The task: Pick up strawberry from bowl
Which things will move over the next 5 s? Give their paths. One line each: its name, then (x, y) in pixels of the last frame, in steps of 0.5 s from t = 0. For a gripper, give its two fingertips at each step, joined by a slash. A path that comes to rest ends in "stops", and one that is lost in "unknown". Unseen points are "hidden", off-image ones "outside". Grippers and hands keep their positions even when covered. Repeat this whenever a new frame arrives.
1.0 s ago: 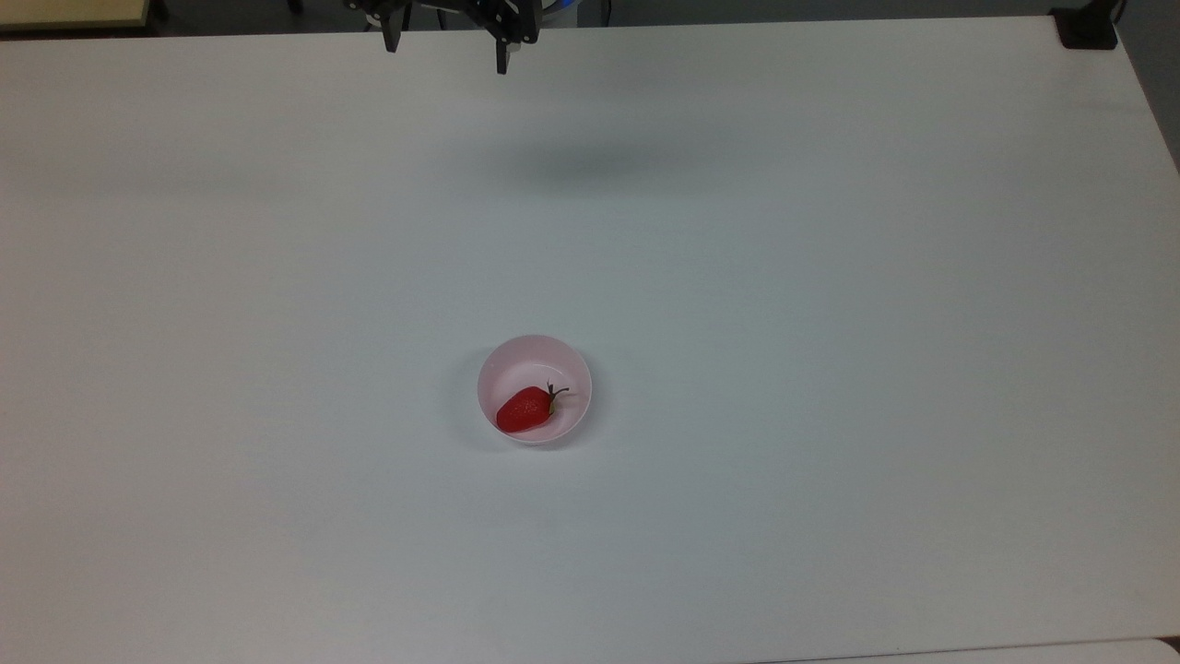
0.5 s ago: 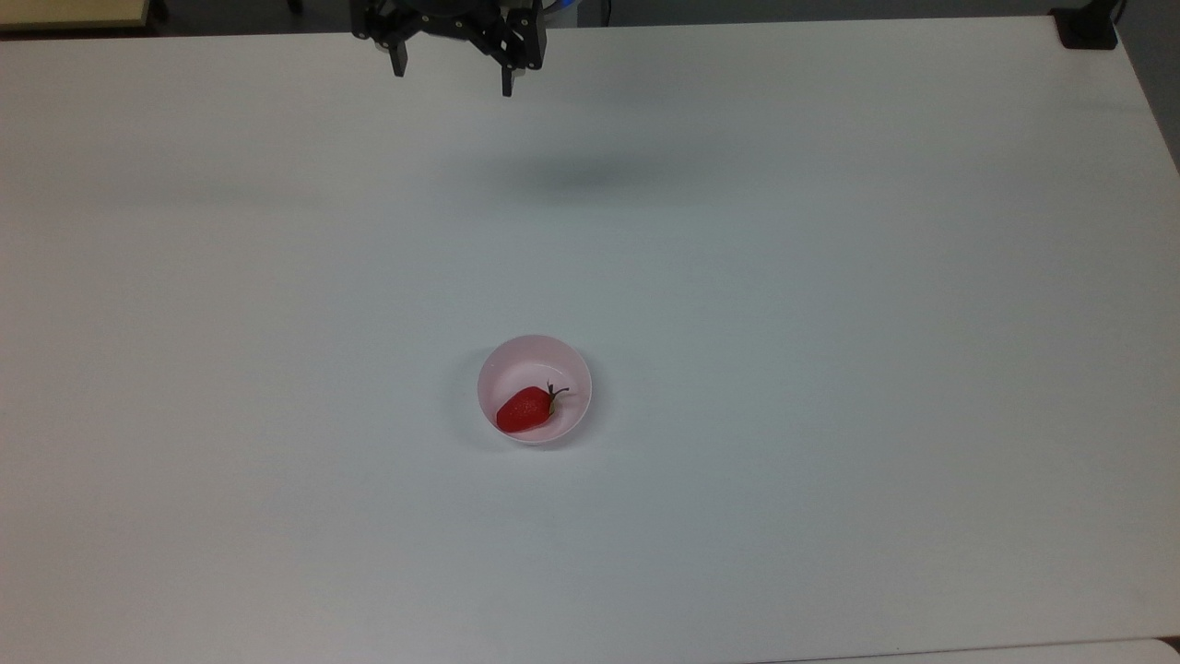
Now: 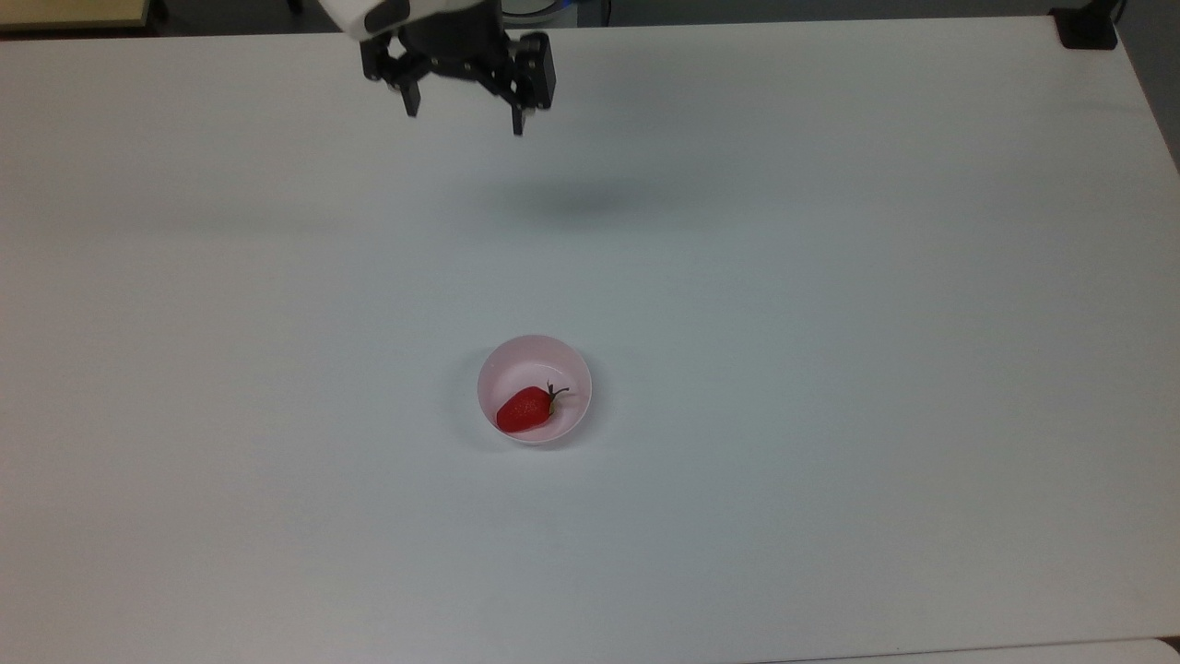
red strawberry: (527, 409) (527, 409) (527, 409) (527, 409) (527, 409) (525, 408) (520, 405) (508, 393) (452, 358) (370, 349) (317, 356)
gripper: (419, 111)/(515, 128) (439, 204)/(518, 242) (506, 297)/(553, 334) (528, 343)/(566, 384) (527, 363)/(562, 404) (519, 381)/(550, 420) (519, 390)/(540, 417) (523, 375)/(547, 402) (473, 333)/(507, 354) (346, 328)/(383, 340) (306, 341)/(342, 354)

